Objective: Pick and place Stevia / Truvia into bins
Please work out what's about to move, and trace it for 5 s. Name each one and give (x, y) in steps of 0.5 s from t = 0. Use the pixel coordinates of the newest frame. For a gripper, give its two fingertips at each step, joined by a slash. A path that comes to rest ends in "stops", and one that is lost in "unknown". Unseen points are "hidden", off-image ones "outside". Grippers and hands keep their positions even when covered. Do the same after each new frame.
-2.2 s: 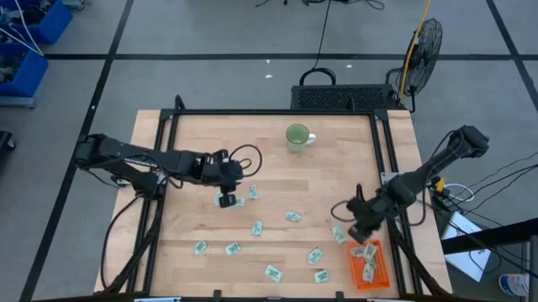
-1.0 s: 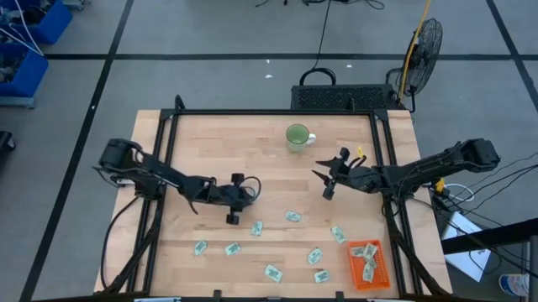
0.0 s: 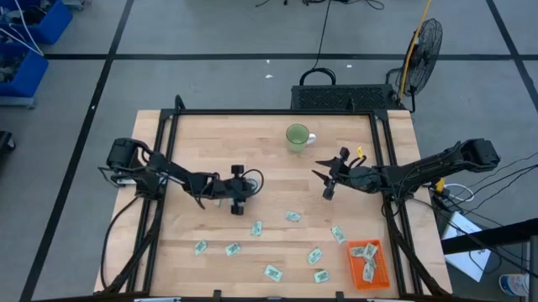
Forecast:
green and white sweetener packet: (254, 186) (263, 186) (273, 186) (282, 187) (291, 187) (288, 192) (280, 201) (276, 200) (276, 200) (288, 207) (306, 218)
robot's left gripper: (253, 186)/(253, 191) (259, 189)/(259, 189) (285, 196)/(285, 196) (287, 193)/(287, 193) (291, 187)/(291, 187) (290, 185)/(290, 186) (290, 184)/(290, 187) (288, 168)/(288, 172) (278, 166)/(278, 170) (277, 162)/(278, 166) (276, 161)/(276, 164)
robot's right gripper: (312, 169)/(315, 162) (310, 178)/(312, 171) (297, 191)/(297, 183) (293, 195)/(292, 187) (293, 194)/(292, 186) (293, 191)/(292, 186) (293, 189)/(293, 189) (281, 202)/(280, 193) (281, 201)/(281, 195) (285, 201)/(285, 200) (340, 234)/(340, 233)

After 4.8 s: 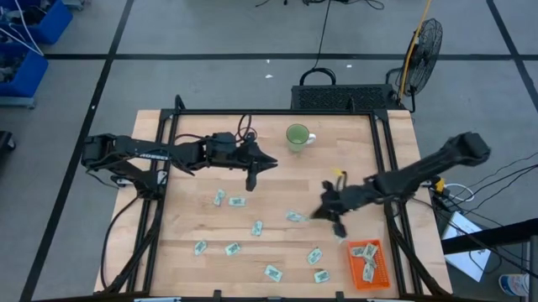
green and white sweetener packet: (306, 218) hidden hidden (361, 260) stops
green and white sweetener packet: (321, 276) (321, 276) (321, 276) (321, 276) (321, 276) (321, 276) (321, 276) (321, 276) (322, 275) (326, 268) (330, 262)
robot's left gripper: (277, 161)/(277, 165) (276, 162)/(276, 165) (276, 162)/(276, 165) (276, 162)/(276, 166) (266, 168)/(266, 172) (267, 166)/(267, 170) (268, 169)/(269, 172) stops
robot's right gripper: (313, 217)/(312, 216) (359, 258)/(359, 258) (371, 263)/(372, 263) (368, 262)/(371, 259) (335, 241)/(335, 236) (313, 255)/(312, 252) (320, 262)/(321, 259) (321, 263)/(321, 259) (328, 274)/(328, 268) (328, 280)/(327, 272) (330, 271)/(330, 271)

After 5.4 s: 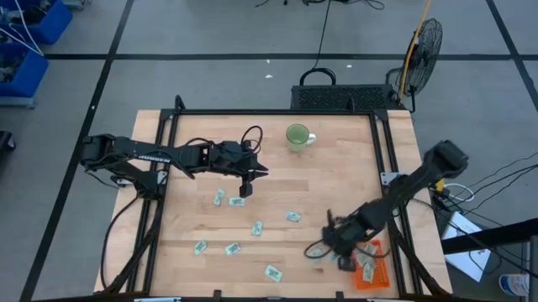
green and white sweetener packet: (362, 258) hidden hidden (369, 251) (369, 248) (368, 243) stops
green and white sweetener packet: (334, 257) hidden hidden hidden hidden hidden (373, 235) stops
orange plastic basket: (369, 264) (376, 263) (377, 263) (375, 255) (374, 247) stops
robot's left gripper: (268, 170)/(268, 174) (267, 170)/(267, 173) (268, 168)/(268, 171) (268, 168)/(268, 171) (268, 168)/(269, 171) (266, 169)/(267, 172) (224, 186)/(225, 189) (220, 193)/(222, 199) (217, 202)/(219, 211) (202, 229)/(202, 240) (206, 236)/(204, 245)
robot's right gripper: (339, 254)/(339, 254) (377, 252)/(377, 252) (376, 251)/(378, 247) (358, 249)/(361, 246) (367, 246)/(369, 243) (339, 231)/(340, 228) (309, 192)/(309, 188) (303, 184)/(304, 178) (301, 173)/(302, 163) (299, 167)/(301, 157) (299, 165)/(301, 155)

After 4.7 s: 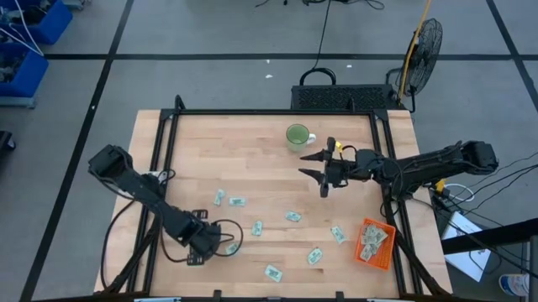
green and white sweetener packet: hidden hidden hidden (277, 170) (290, 168) (289, 168) hidden hidden hidden hidden hidden
robot's left gripper: (204, 236)/(203, 246) (206, 237)/(205, 241) (239, 210)/(239, 211) (279, 160)/(280, 161) (286, 162)/(286, 163) (284, 157)/(284, 157) (292, 160)/(293, 161) (292, 160)/(292, 162) (289, 159)/(291, 162) (279, 146)/(283, 156) (277, 141)/(282, 151)
robot's right gripper: (299, 168)/(300, 158) (299, 165)/(301, 155) (294, 167)/(295, 155) (285, 169)/(287, 160) (284, 169)/(287, 163) (284, 166)/(287, 160) (284, 165)/(286, 159) (285, 163)/(285, 162) (285, 164)/(285, 164) (303, 176)/(303, 176) (357, 227)/(357, 226)

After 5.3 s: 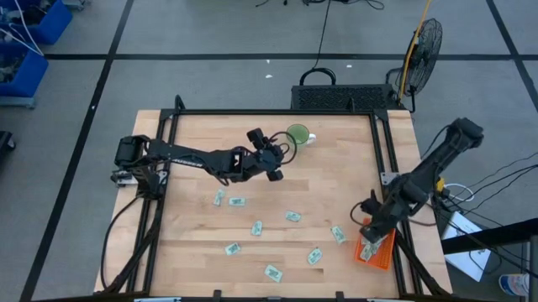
green and white sweetener packet: (219, 197) (219, 197) (219, 197) (219, 197) hidden hidden hidden hidden hidden hidden (265, 198)
green and white sweetener packet: (237, 201) (237, 201) (237, 201) (237, 201) (237, 201) (237, 201) (237, 201) (237, 201) (237, 201) (245, 203) (253, 204)
robot's left gripper: (277, 139)/(282, 149) (281, 137)/(286, 147) (278, 139)/(282, 150) (262, 144)/(265, 154) (232, 169)/(233, 181) (210, 181)/(216, 189) (214, 191)/(221, 198) (215, 194)/(221, 202) (217, 198)/(220, 202) (247, 203)/(247, 203) (264, 198)/(265, 199)
robot's right gripper: (374, 239)/(374, 238) (369, 256)/(372, 255) (360, 255)/(363, 253) (327, 207)/(329, 203) (305, 192)/(306, 186) (290, 185)/(292, 177) (284, 153)/(287, 145) (277, 155)/(279, 146) (277, 158)/(279, 149) (278, 183)/(277, 174) (279, 204)/(276, 195)

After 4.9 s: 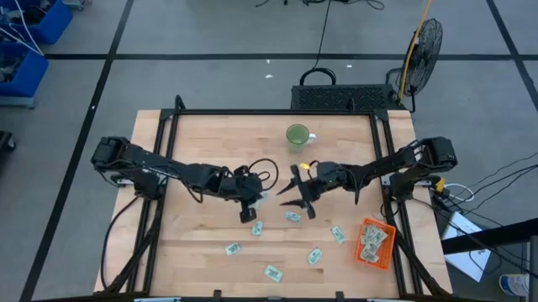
green and white sweetener packet: (263, 196) (272, 204) (272, 202) (273, 204) (273, 203) (282, 190) (315, 226) hidden hidden hidden hidden
robot's left gripper: (262, 197)/(262, 197) (269, 205)/(269, 205) (270, 202)/(270, 202) (271, 202)/(271, 202) (272, 200)/(272, 203) (270, 191)/(271, 195) (270, 184)/(270, 188) (269, 177)/(269, 181) (268, 165)/(269, 168) (270, 155)/(271, 159) (270, 154)/(271, 157)
robot's right gripper: (280, 202)/(277, 193) (274, 203)/(272, 195) (274, 209)/(272, 201) (273, 204)/(272, 201) (273, 203)/(273, 203) (283, 188)/(283, 188) (317, 223)/(317, 223) (366, 250)/(366, 250) (378, 239)/(380, 238) (370, 238)/(373, 236) (350, 231)/(351, 228)

